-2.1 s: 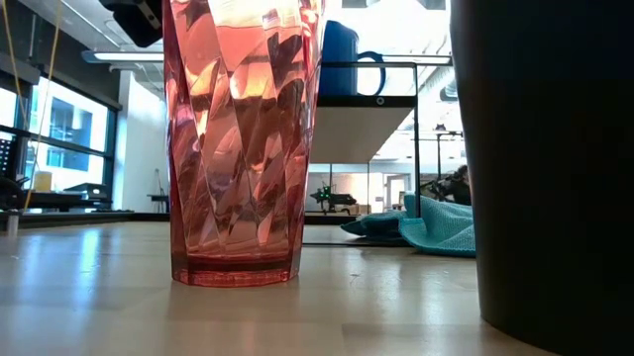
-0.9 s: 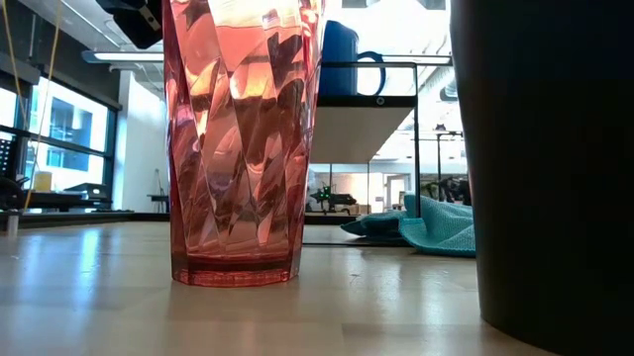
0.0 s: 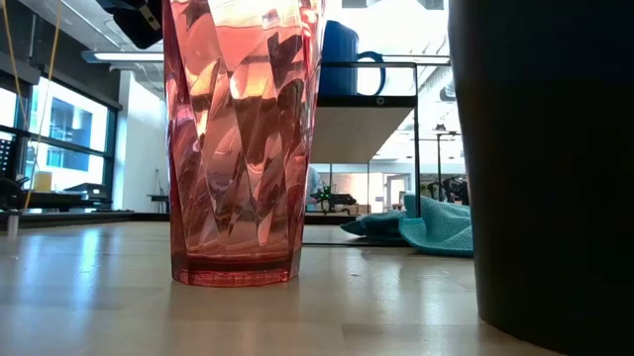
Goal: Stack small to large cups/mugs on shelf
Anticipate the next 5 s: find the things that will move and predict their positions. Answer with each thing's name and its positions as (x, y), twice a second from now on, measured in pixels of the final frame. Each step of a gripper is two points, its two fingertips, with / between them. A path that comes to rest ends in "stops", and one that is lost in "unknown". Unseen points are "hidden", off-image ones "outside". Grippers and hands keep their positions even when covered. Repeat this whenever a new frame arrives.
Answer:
black cup: (568, 137) (564, 99) (556, 33) (420, 6) (355, 4) hidden hidden hidden (334, 17) (342, 26) (349, 34)
robot's left gripper: (135, 1)/outside (135, 1)/outside (142, 2)/outside outside outside (166, 0)/outside (170, 2)/outside (176, 7)/(172, 0) (178, 12)/(175, 5) (179, 20)/(177, 15) (180, 19)/(178, 13)
robot's right gripper: (522, 39)/(522, 57) (528, 55)/(528, 56) outside outside outside outside outside (352, 15)/(352, 15) (345, 40)/(345, 40) (349, 46)/(349, 46) (356, 49)/(356, 49)

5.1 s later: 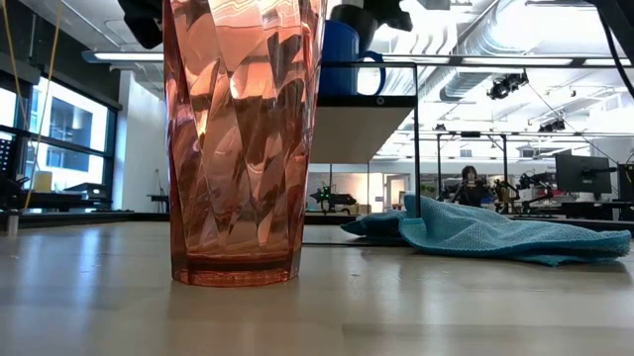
black cup: (351, 36) (343, 53) (343, 55) hidden hidden hidden hidden hidden hidden hidden hidden
robot's left gripper: (182, 18)/(180, 12) (175, 23)/(173, 18) (176, 26)/(174, 20) (176, 26)/(174, 20) (163, 19)/(160, 13) stops
robot's right gripper: (354, 54)/(354, 54) (341, 69)/(341, 69) (344, 75)/(344, 75) (337, 78)/(337, 78) (337, 79)/(337, 79) (336, 79)/(336, 79) (337, 79)/(337, 79) (335, 77)/(339, 81) (337, 73)/(341, 78) (338, 73)/(342, 78) (342, 65)/(346, 72)

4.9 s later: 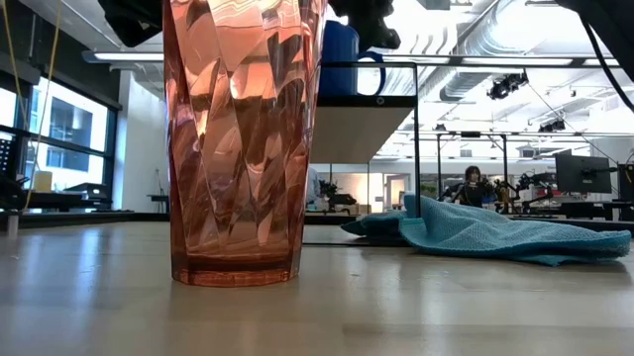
robot's left gripper: (163, 23)/(160, 17) (163, 22)/(160, 17) (164, 22)/(161, 17) (163, 5)/outside outside outside outside outside outside (217, 6)/outside (183, 45)/outside
robot's right gripper: (341, 67)/(345, 73) (338, 64)/(345, 72) (327, 53)/(333, 62) outside outside outside outside outside outside outside outside

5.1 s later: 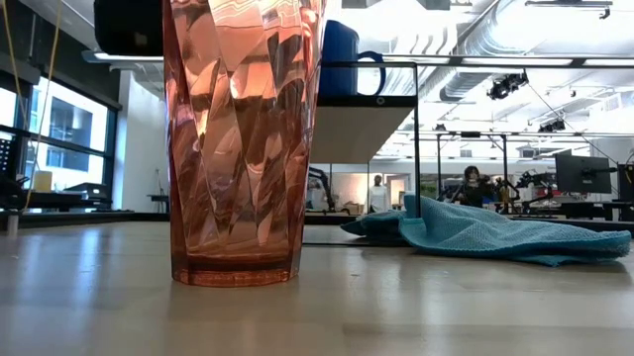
pink faceted tumbler: (242, 124) (242, 124) (242, 124) (241, 124) (248, 109) (246, 63) (260, 14) (276, 2) hidden hidden hidden
robot's left gripper: (184, 50)/outside (186, 53)/outside (185, 62)/(216, 3) (189, 65)/(216, 18) (203, 46)/(205, 43) (185, 20)/(186, 18) outside outside outside outside outside

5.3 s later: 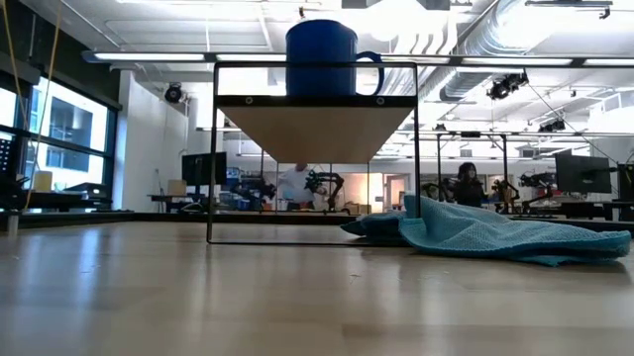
pink faceted tumbler: hidden hidden hidden hidden hidden hidden hidden hidden hidden (191, 4) (242, 12)

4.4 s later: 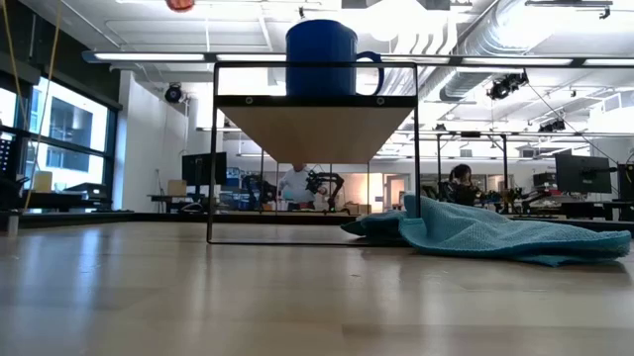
pink faceted tumbler: (179, 2) (236, 10) (264, 18) (275, 25) (280, 34) (285, 43) (290, 50) (296, 54) (301, 57) (304, 62) (304, 67)
robot's left gripper: outside outside outside (253, 12)/(253, 12) (270, 35)/(270, 35) (277, 37)/(277, 37) (280, 46)/(280, 46) (293, 51)/(293, 51) (298, 40)/(298, 40) (304, 52)/(304, 52) (303, 58)/(303, 58)

